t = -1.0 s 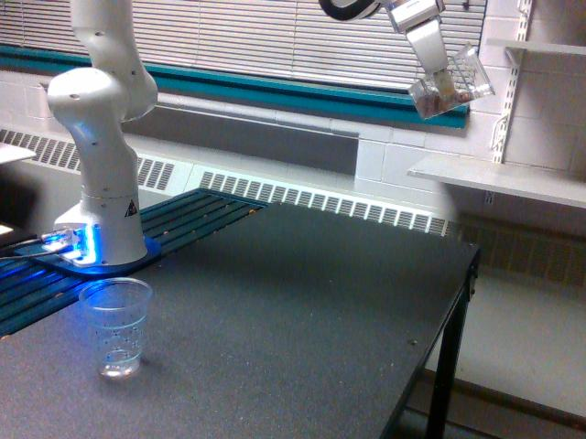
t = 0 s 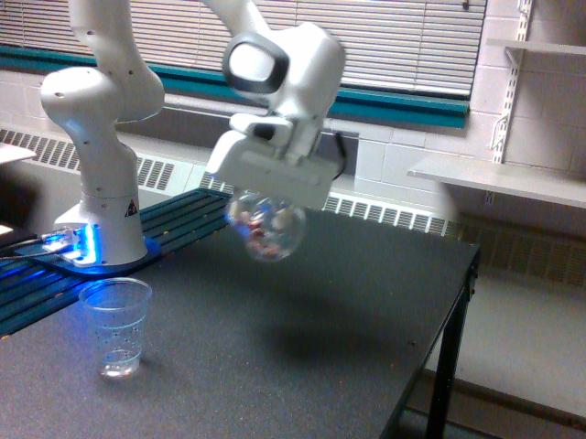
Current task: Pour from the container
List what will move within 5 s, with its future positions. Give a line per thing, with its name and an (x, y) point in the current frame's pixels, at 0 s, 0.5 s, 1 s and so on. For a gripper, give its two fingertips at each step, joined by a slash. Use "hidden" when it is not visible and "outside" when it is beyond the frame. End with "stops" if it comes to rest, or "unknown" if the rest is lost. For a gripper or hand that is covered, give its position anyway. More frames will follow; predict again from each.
clear plastic container: (266, 221) (233, 217) (200, 212) (167, 208) (146, 206) (130, 212) (115, 222) (102, 228) (95, 231) (93, 235) (93, 236)
red and white wrapped candies: (262, 229) (229, 225) (197, 221) (164, 218) (146, 219) (131, 223) (118, 232) (104, 236) (99, 242) (100, 249) (102, 251)
gripper: (262, 222)/(266, 223) (215, 233)/(220, 234) (192, 220)/(197, 222) (171, 210)/(175, 212) (153, 208)/(157, 210) (139, 212)/(143, 214) (125, 222)/(129, 225) (112, 224)/(117, 228) (105, 227)/(109, 231) stops

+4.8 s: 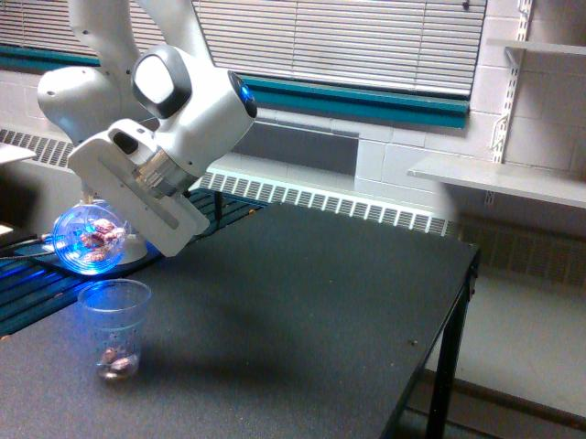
clear plastic container: (92, 236) (94, 237) (96, 237) (97, 238) (98, 238) (99, 241) (101, 246) (108, 249) stops
red and white wrapped candies: (103, 251) (102, 251) (102, 252) (102, 252) (102, 252) (102, 256) (105, 269) (112, 304) (116, 331) (117, 348) (117, 361)
gripper: (102, 230)/(106, 234) (103, 228)/(107, 232) (101, 228)/(105, 232) (103, 230)/(107, 234) (103, 229)/(107, 233) (103, 232)/(107, 236) (105, 237)/(109, 241) (111, 242)/(115, 245) stops

